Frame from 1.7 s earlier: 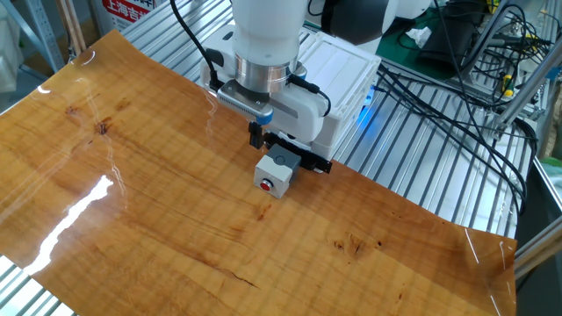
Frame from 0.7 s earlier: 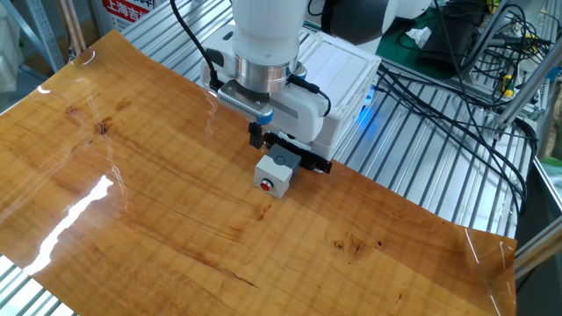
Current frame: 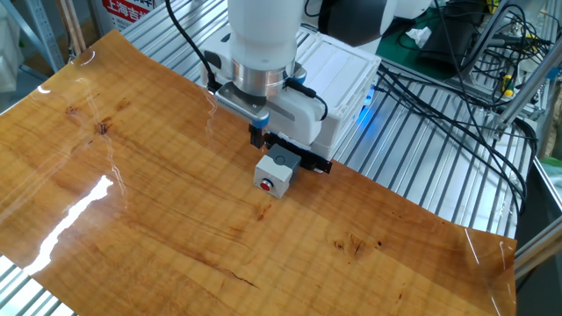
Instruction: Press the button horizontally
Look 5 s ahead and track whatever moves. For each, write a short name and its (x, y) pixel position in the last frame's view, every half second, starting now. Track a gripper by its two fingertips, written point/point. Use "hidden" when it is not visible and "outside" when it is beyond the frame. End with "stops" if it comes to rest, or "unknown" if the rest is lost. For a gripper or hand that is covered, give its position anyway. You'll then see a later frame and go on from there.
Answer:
gripper: (257, 144)/(257, 144) (256, 147)/(256, 147) (252, 160)/(252, 160) (250, 165)/(250, 165) (246, 169)/(246, 169) (246, 169)/(246, 169) (247, 169)/(247, 169) (248, 168)/(248, 168) (248, 167)/(248, 167) (248, 174)/(248, 174) (248, 179)/(248, 179)

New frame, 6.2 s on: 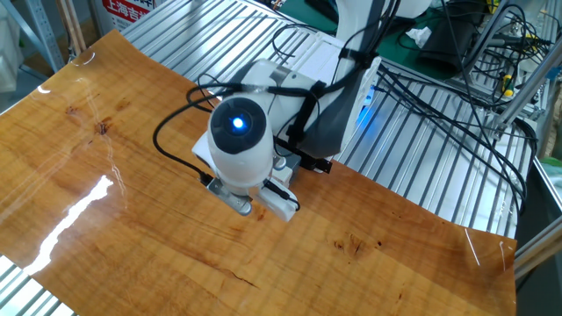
gripper: (249, 196)/(249, 196) (249, 197)/(249, 197) (249, 197)/(249, 197) (249, 197)/(249, 197) (233, 185)/(265, 208) (231, 184)/(262, 205) stops

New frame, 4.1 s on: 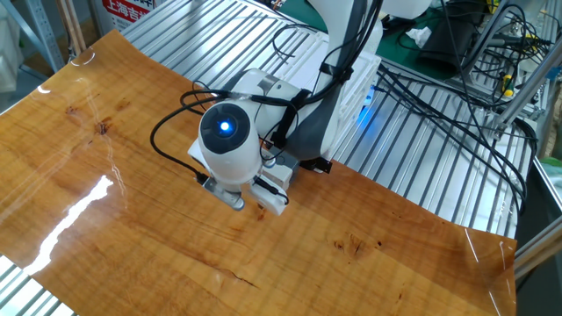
gripper: (230, 183)/(260, 204) (231, 182)/(261, 204) (232, 179)/(261, 201) (233, 175)/(263, 196) (230, 174)/(259, 195) (230, 171)/(259, 192) (230, 169)/(259, 191) (231, 168)/(260, 190) (231, 167)/(260, 189) stops

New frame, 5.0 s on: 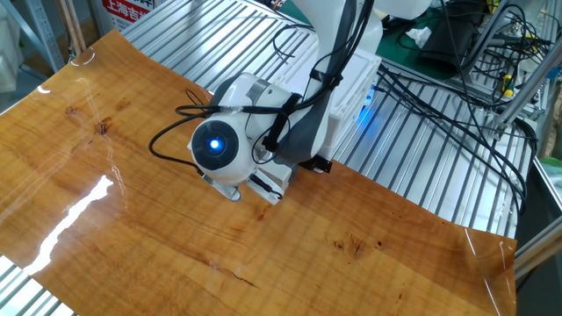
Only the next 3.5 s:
gripper: (233, 163)/(261, 185) (232, 166)/(260, 188) (229, 165)/(258, 187) (227, 160)/(256, 183) (227, 155)/(257, 177) (232, 146)/(263, 168) (237, 142)/(269, 164) (237, 142)/(270, 164)

